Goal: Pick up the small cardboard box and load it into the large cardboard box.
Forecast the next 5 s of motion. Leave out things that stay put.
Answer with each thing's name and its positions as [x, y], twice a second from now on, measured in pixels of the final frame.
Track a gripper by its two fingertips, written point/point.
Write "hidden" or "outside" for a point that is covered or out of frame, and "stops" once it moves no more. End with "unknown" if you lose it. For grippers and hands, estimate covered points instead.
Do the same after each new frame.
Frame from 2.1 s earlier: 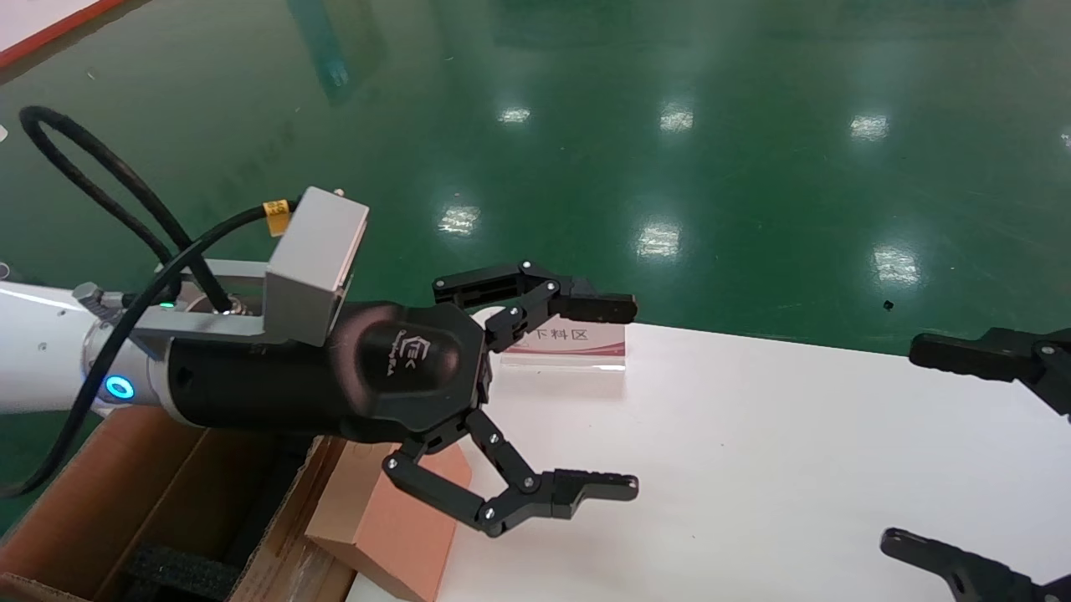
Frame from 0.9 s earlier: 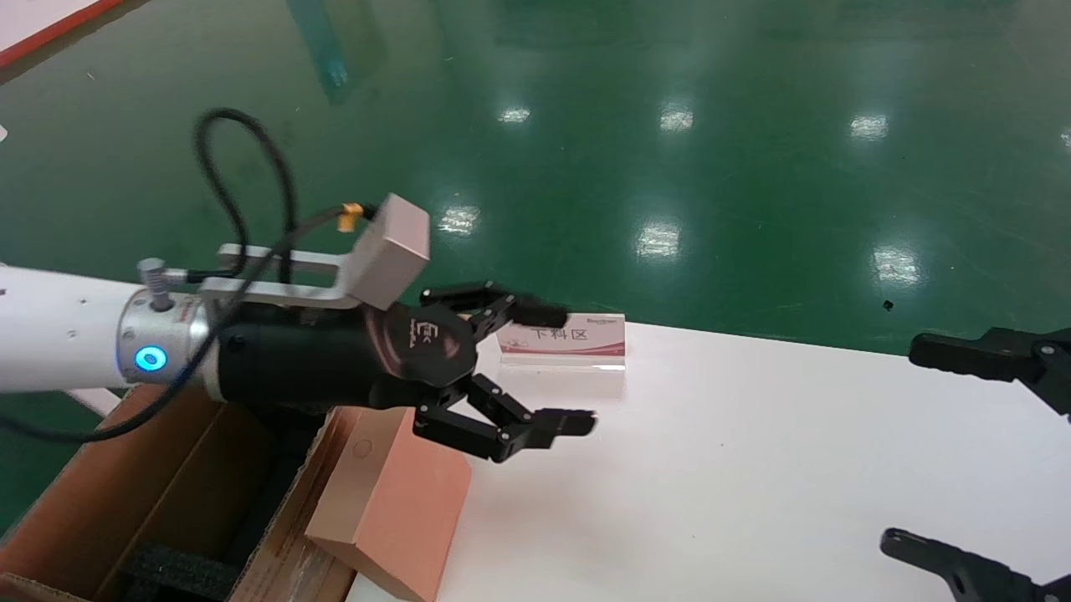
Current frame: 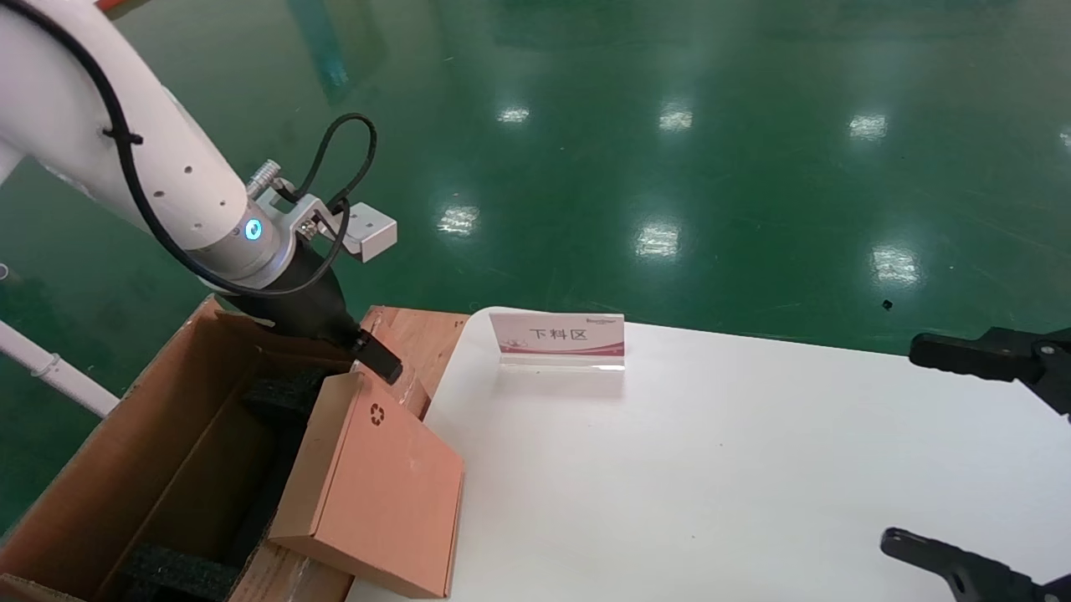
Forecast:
small cardboard box: [368, 487] [368, 487] [368, 487] [368, 487] [368, 487] [369, 487] [370, 478] [370, 436] [370, 393] [314, 250] [172, 297]
robot's left gripper: [421, 390]/[373, 352] [394, 440]/[341, 403] [380, 472]/[325, 439] [382, 484]/[329, 452] [379, 487]/[328, 455] [380, 486]/[332, 457] [376, 485]/[343, 465] [369, 476]/[350, 464] [378, 374]/[360, 363] [310, 253]/[289, 237] [182, 344]/[159, 327]
robot's right gripper: [1024, 569]/[1038, 384] [1024, 569]/[1038, 384] [1024, 569]/[1038, 384] [1024, 569]/[1038, 384] [1024, 569]/[1039, 384] [1017, 559]/[1032, 388] [995, 523]/[1007, 404] [980, 478]/[986, 434] [980, 460]/[981, 450] stops

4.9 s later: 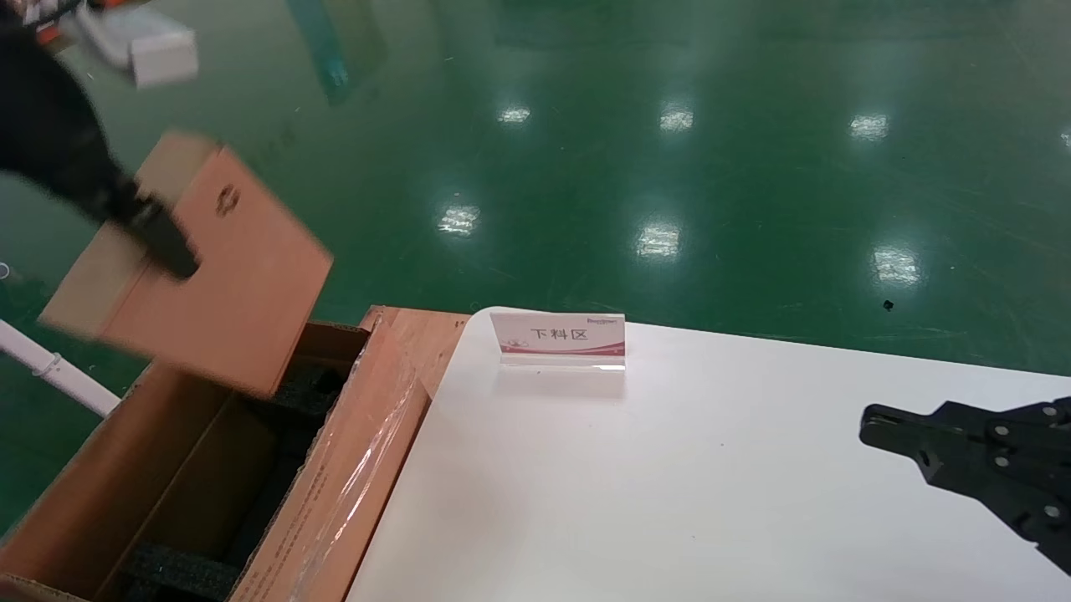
small cardboard box: [189, 266] [104, 423] [116, 433] [129, 443] [124, 452] [118, 454] [138, 445] [139, 446] [141, 447] [140, 448] [130, 448]
large open cardboard box: [218, 485] [218, 485] [218, 485] [218, 485] [218, 485] [218, 485] [217, 485] [212, 484] [207, 482] [200, 481] [189, 480]
robot's left gripper: [206, 312]/[183, 295] [123, 426]/[100, 411] [137, 442]/[116, 429] [145, 445]/[125, 433] [128, 452]/[107, 439] [132, 444]/[112, 432] [146, 444]/[126, 431] [139, 442]/[120, 429] [138, 442]/[120, 429] [145, 449]/[127, 437] [140, 458]/[122, 446]
robot's right gripper: [980, 459]/[981, 450] [980, 461]/[981, 449] [981, 480]/[986, 433] [997, 527]/[1010, 402] [1019, 561]/[1033, 387] [1024, 569]/[1039, 384] stops

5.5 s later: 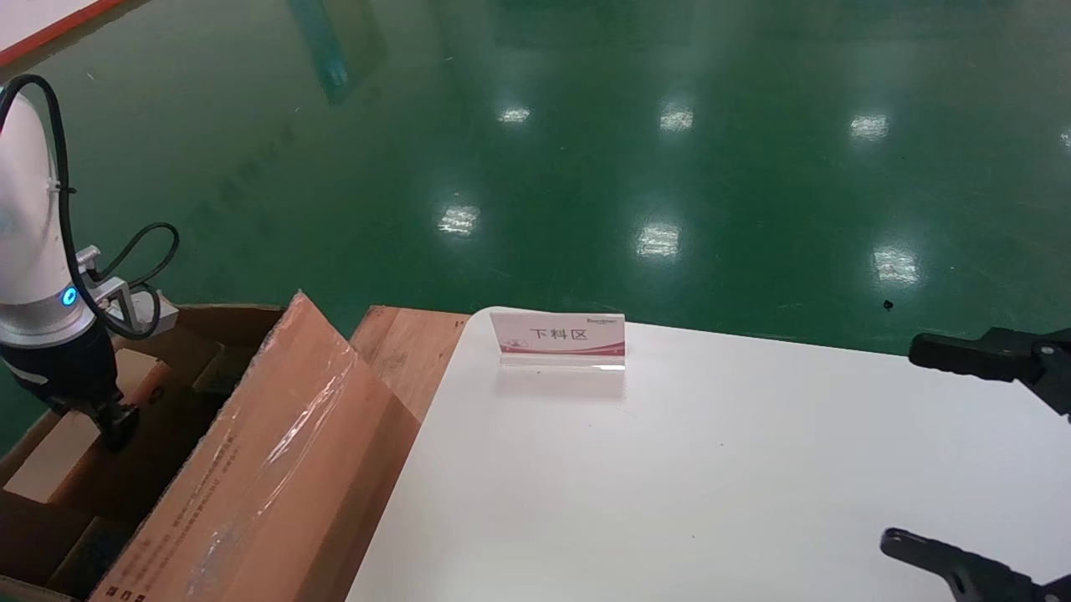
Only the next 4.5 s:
small cardboard box: [120, 448] [146, 458] [165, 465] [194, 480] [230, 504] [238, 508] stops
large open cardboard box: [177, 478] [205, 483] [216, 485] stops
robot's left gripper: [128, 453]/[109, 440] [135, 457]/[105, 438] [153, 453]/[108, 421] [206, 415]/[167, 374] [333, 420]/[317, 368] [439, 423]/[430, 362] [515, 475]/[513, 404] [636, 548]/[641, 450] [702, 572]/[712, 441] [675, 535]/[686, 378]

